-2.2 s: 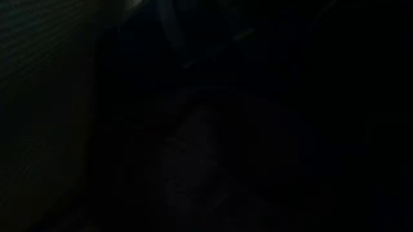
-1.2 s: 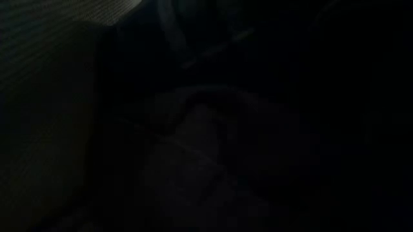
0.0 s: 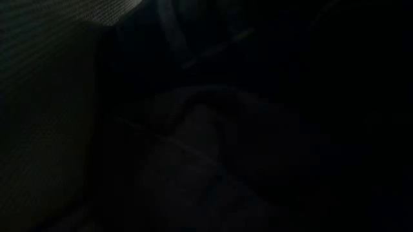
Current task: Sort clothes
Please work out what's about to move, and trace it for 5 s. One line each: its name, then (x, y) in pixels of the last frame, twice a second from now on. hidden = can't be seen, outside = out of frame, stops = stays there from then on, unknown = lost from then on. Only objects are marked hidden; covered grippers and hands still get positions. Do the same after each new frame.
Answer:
blue plaid shirt: (203, 44) (203, 44) (203, 44) (203, 44) (203, 44) (203, 44) (203, 44) (203, 46) (206, 43) (212, 41) (215, 42)

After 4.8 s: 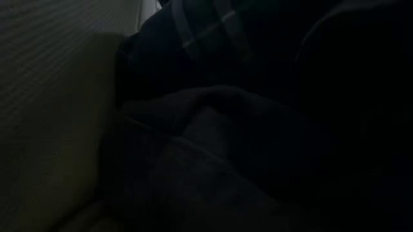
blue plaid shirt: (214, 41) (217, 44) (205, 45) (190, 48) (161, 61) (153, 70) (152, 78) (172, 71) (190, 55) (165, 67) (158, 84)

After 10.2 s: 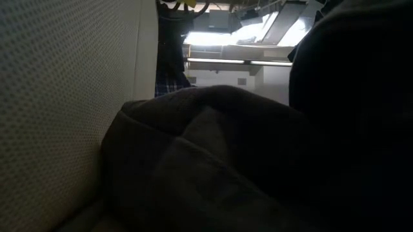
blue plaid shirt: (165, 85) (165, 83) (167, 81) (168, 81) (168, 81) (165, 82) (163, 83) (160, 84) (161, 81) (166, 65) (169, 53)

